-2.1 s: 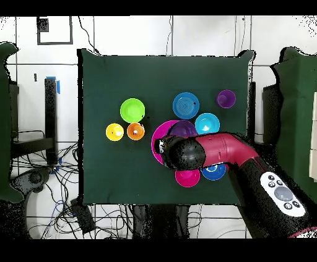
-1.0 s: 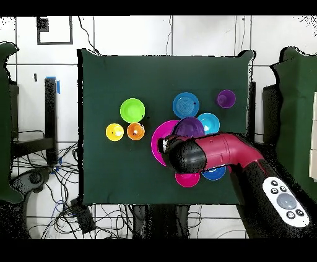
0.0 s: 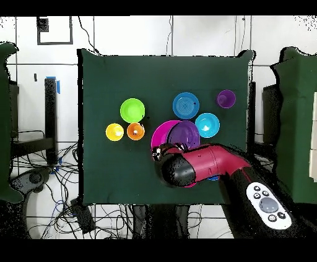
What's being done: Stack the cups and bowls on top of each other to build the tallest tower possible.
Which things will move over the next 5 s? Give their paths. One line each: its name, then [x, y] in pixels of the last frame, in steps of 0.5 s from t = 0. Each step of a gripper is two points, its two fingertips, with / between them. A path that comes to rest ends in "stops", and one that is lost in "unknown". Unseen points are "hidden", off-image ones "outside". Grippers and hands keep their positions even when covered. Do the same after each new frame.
purple bowl: [184, 138] [184, 143] [185, 145] [186, 147] [187, 148] [186, 148] [185, 147] [185, 148] [186, 148] [186, 148] [177, 146]
gripper: [166, 145]/[166, 145] [167, 151]/[167, 151] [169, 154]/[169, 154] [169, 154]/[169, 154] [170, 155]/[170, 155] [169, 155]/[169, 155] [168, 154]/[168, 154] [168, 154]/[168, 154] [168, 155]/[168, 155] [168, 155]/[168, 155] [164, 156]/[173, 155]

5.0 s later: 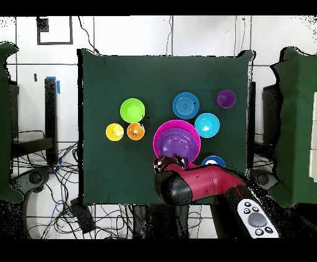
gripper: [164, 156]/[173, 155] [164, 156]/[174, 155] [163, 157]/[173, 156] [164, 158]/[174, 157] [161, 159]/[171, 157] [158, 159]/[168, 158] [149, 161]/[159, 159] [146, 161]/[155, 160] [145, 160]/[155, 159] [140, 151]/[150, 151] [141, 147]/[151, 147]

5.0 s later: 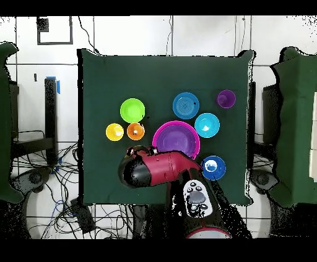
purple bowl: [177, 143] [177, 143] [177, 143] [177, 143] [176, 145] [173, 148] [169, 150] stops
large magenta bowl: [176, 144] [176, 144] [176, 144] [176, 144] [176, 146] [172, 149] [168, 151] stops
orange cup: [136, 131] [136, 131] [136, 131] [136, 131] [135, 130] [133, 126] [131, 125] [133, 125] [136, 125] stops
gripper: [141, 147]/[151, 147] [141, 148]/[150, 148] [141, 148]/[150, 147] [141, 145]/[150, 145] [142, 138]/[151, 138] [142, 131]/[151, 130] [143, 128]/[152, 128] [146, 126]/[155, 126] [148, 127]/[158, 127] [149, 130]/[159, 130] [151, 123]/[160, 123]

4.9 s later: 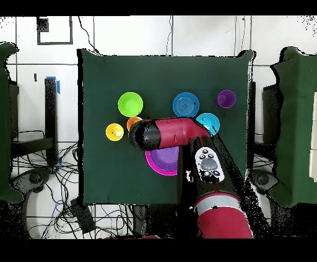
gripper: [150, 127]/[160, 127] [151, 118]/[161, 118] [150, 110]/[160, 110] [150, 104]/[160, 105] [149, 99]/[159, 100] [157, 97]/[167, 98] [167, 98]/[177, 101] [169, 101]/[178, 103] [166, 102]/[176, 103] [163, 101]/[172, 102] [159, 102]/[168, 104]

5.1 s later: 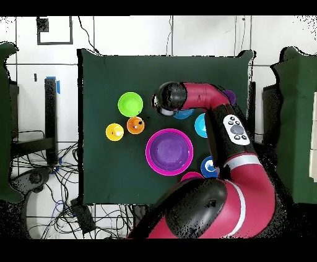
teal blue bowl: [182, 105] [182, 106] [187, 105] [190, 106] stops
gripper: [158, 103]/[167, 104] [160, 104]/[169, 105] [161, 101]/[170, 102] [167, 97]/[176, 99] [168, 94]/[178, 95] [167, 95]/[177, 97] [169, 95]/[179, 97] [173, 94]/[183, 95] [174, 92]/[184, 94] [172, 93]/[182, 95] [170, 93]/[180, 95]

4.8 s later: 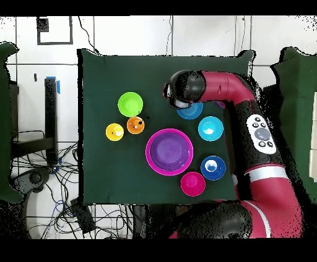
gripper: [171, 93]/[181, 95] [169, 94]/[179, 96] [169, 98]/[178, 100] [171, 102]/[180, 104] [172, 103]/[181, 105] [171, 102]/[180, 104] [175, 100]/[175, 100] [175, 100]/[175, 100] [175, 100]/[175, 100] [178, 97]/[178, 97] [183, 91]/[183, 91]

